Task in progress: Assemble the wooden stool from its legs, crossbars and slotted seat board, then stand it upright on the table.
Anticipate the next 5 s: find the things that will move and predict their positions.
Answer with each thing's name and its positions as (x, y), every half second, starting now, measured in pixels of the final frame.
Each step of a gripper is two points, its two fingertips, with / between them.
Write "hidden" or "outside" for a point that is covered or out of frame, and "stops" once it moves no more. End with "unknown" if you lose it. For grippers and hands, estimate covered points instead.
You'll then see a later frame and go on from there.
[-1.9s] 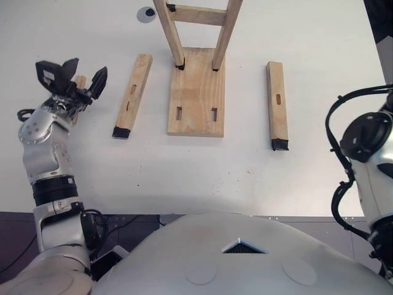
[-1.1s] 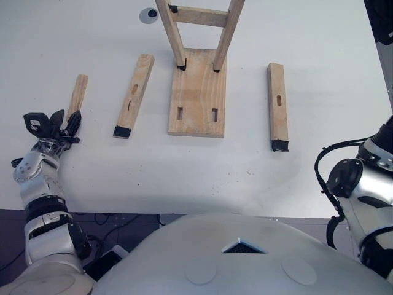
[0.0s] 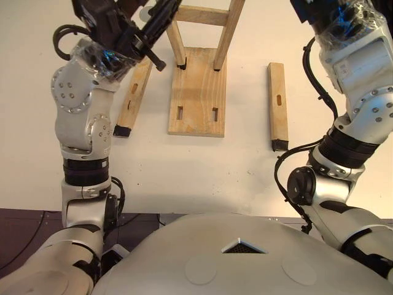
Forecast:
short wooden crossbar: (133, 5) (180, 7) (214, 7) (247, 19) (280, 51) (307, 78) (310, 81) (316, 76) (315, 77) (319, 76) (321, 57)
slotted wooden leg with black taped end: (279, 106) (279, 106) (279, 106) (279, 106) (279, 106) (279, 107) (283, 107) (297, 100) (298, 100) (299, 100) (297, 82)
left gripper: (154, 0)/(185, 0) (183, 0)/(208, 0) (197, 5)/(216, 19) (182, 11)/(198, 29) (123, 14)/(143, 18) (74, 19)/(98, 11) (69, 26)/(92, 17) (67, 24)/(91, 15) (50, 18)/(75, 6) (50, 23)/(75, 11) (74, 28)/(94, 16)
right gripper: (270, 0)/(289, 0) (251, 0)/(269, 0) (259, 0)/(274, 0) (276, 11)/(287, 11) (298, 38)/(306, 39) (316, 61)/(321, 62) (317, 65)/(323, 66) (317, 66)/(328, 65) (306, 84)/(324, 77) (295, 112)/(313, 101) (297, 103)/(314, 93)

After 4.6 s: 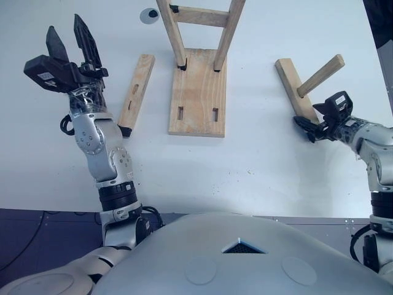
short wooden crossbar: (321, 76) (321, 53) hidden hidden (268, 3) (237, 20) (191, 64) (189, 71) (187, 79) (191, 82) (197, 84)
slotted wooden leg with black taped end: (299, 100) (296, 77) (295, 38) (290, 10) (260, 25) (202, 40) (136, 66) (136, 69) (135, 72) (141, 72) (148, 71)
left gripper: (51, 26)/(76, 14) (79, 28)/(99, 17) (161, 13)/(187, 7) (229, 0)/(259, 0) (233, 0)/(258, 1) (208, 12)/(220, 20) (156, 59)/(163, 78) (156, 64)/(161, 85) (157, 70)/(158, 91) (163, 71)/(162, 93) (170, 71)/(168, 92)
right gripper: (294, 117)/(312, 106) (298, 99)/(314, 90) (296, 55)/(309, 40) (293, 25)/(303, 6) (283, 51)/(289, 32) (276, 56)/(278, 42) (278, 72)/(286, 59) (273, 74)/(282, 61) (269, 76)/(278, 64) (265, 77)/(274, 66) (262, 79)/(271, 67)

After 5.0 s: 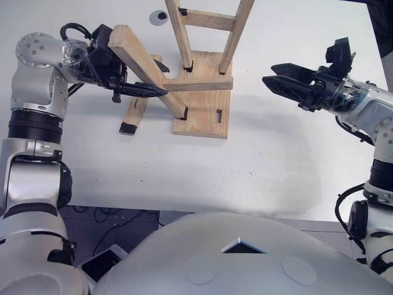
short wooden crossbar: (197, 84) (207, 88) (216, 92) (219, 103) stops
slotted wooden leg with black taped end: (148, 71) (158, 77) (168, 84) (170, 99) stops
slotted wooden leg with black taped end: (141, 95) (139, 94) (137, 94) (134, 95) (134, 95) (135, 94) (99, 38) (122, 10) (175, 15) (187, 12) (193, 11)
slotted wooden seat board with two attached legs: (203, 94) (207, 92) (211, 90) stops
left gripper: (170, 71)/(168, 92) (175, 81)/(178, 103) (181, 92)/(187, 113) (165, 120)/(172, 144) (125, 81)/(152, 95) (125, 109)/(145, 112) (95, 31)/(118, 32) (123, 0)/(146, 0) (181, 0)/(198, 0) (187, 0)/(201, 6) (184, 0)/(201, 0)
right gripper: (262, 79)/(271, 67) (259, 79)/(268, 68) (257, 80)/(266, 69) (263, 82)/(273, 73) (272, 87)/(284, 81) (273, 86)/(286, 81) (302, 76)/(314, 77) (302, 29)/(320, 30) (267, 0)/(289, 0) (261, 0)/(279, 0) (258, 0)/(276, 0)

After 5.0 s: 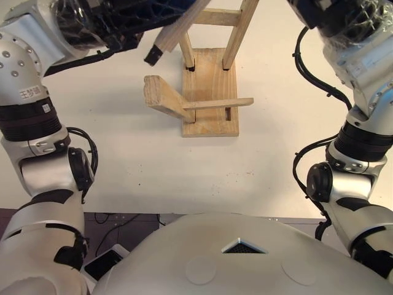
short wooden crossbar: (219, 103) (219, 103) (220, 100) (223, 98) (225, 97) (222, 97) (217, 96) (217, 94) (216, 93) (212, 90) (211, 83)
slotted wooden leg with black taped end: (168, 99) (168, 99) (171, 92) (175, 89) (179, 90) (176, 90) (169, 88) (169, 88) (169, 90) (163, 86) (162, 74)
slotted wooden leg with black taped end: (193, 11) (281, 33) (281, 36) (281, 41) (280, 51) (281, 68) (284, 81) (271, 79) (265, 75) (259, 74) (258, 72)
slotted wooden seat board with two attached legs: (211, 92) (211, 92) (211, 93) (212, 94) (213, 94) (211, 94) (208, 93) (208, 93) (207, 93) (204, 90) (206, 85)
left gripper: (184, 0)/(201, 0) (157, 95)/(160, 124) (168, 90)/(173, 114) (177, 87)/(184, 109) (182, 89)/(189, 111) (179, 90)/(187, 112) (173, 88)/(181, 110) (173, 89)/(181, 110) (173, 90)/(181, 113) (162, 85)/(167, 113) (143, 65)/(139, 106)
right gripper: (258, 0)/(276, 0) (296, 0)/(305, 0) (289, 9)/(298, 7) (282, 20)/(290, 17) (273, 40)/(281, 33) (269, 69)/(277, 55) (271, 91)/(275, 72) (255, 97)/(255, 74) (249, 93)/(249, 71) (245, 93)/(245, 70) (242, 90)/(244, 66)

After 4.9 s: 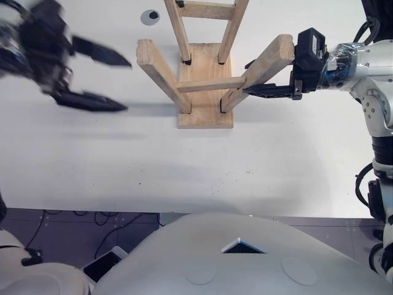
short wooden crossbar: (211, 84) (208, 80) (204, 77) (197, 76) (193, 77) (193, 77) (197, 76) (208, 69) (227, 52) (231, 57) (236, 61)
slotted wooden leg with black taped end: (162, 76) (160, 69) (158, 64) (153, 63) (149, 61) (149, 61) (151, 60) (172, 67) (221, 85) (238, 86) (253, 87)
slotted wooden leg with black taped end: (259, 73) (255, 70) (250, 68) (242, 69) (237, 69) (236, 69) (242, 68) (243, 56) (234, 29) (234, 31) (234, 33)
slotted wooden seat board with two attached legs: (206, 85) (205, 82) (203, 80) (201, 80) (200, 81) (200, 81) (201, 79) (197, 82) (184, 91) (188, 98) (193, 104)
left gripper: (131, 65)/(128, 108) (191, 66)/(182, 97) (219, 74)/(210, 93) (207, 88)/(202, 96) (208, 86)/(202, 99) (218, 41)/(203, 73) (191, 22)/(191, 46) (157, 48)/(171, 62) (128, 112)/(142, 125) (139, 95)/(154, 115) (158, 101)/(168, 125)
right gripper: (243, 90)/(244, 67) (238, 87)/(242, 64) (233, 85)/(238, 62) (226, 86)/(231, 63) (221, 86)/(226, 63) (221, 86)/(225, 63) (223, 118)/(226, 95) (227, 133)/(233, 110) (235, 109)/(249, 89) (231, 121)/(242, 99) (237, 130)/(245, 106)

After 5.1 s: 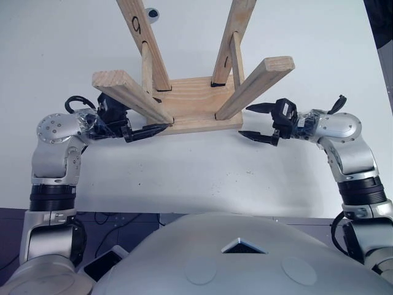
short wooden crossbar: (237, 61) (237, 61) (236, 62) (236, 63) (236, 77) (235, 98) (234, 115) stops
slotted wooden leg with black taped end: (255, 87) (257, 85) (256, 86) (254, 87) (251, 88) (248, 88) (245, 88) (244, 87) stops
slotted wooden leg with black taped end: (234, 34) (232, 33) (232, 34) (234, 36) (234, 57) (232, 92) (231, 119) stops
slotted wooden seat board with two attached legs: (194, 104) (194, 105) (195, 105) (196, 106) (198, 121) (200, 145) (201, 164) (201, 163) (201, 162) (201, 161) (201, 158)
left gripper: (161, 101)/(170, 125) (157, 107)/(165, 121) (156, 109)/(164, 120) (159, 109)/(166, 120) (161, 112)/(167, 120) (162, 118)/(167, 121) (161, 122)/(163, 118) (132, 125)/(123, 118) (126, 147)/(131, 171) (142, 150)/(148, 177) (147, 152)/(152, 170)
right gripper: (238, 132)/(245, 108) (233, 120)/(243, 100) (231, 115)/(241, 98) (230, 114)/(239, 101) (231, 116)/(239, 108) (234, 119)/(240, 117) (240, 117)/(243, 122) (266, 110)/(258, 122) (278, 169)/(278, 143) (254, 169)/(258, 141) (247, 164)/(252, 145)

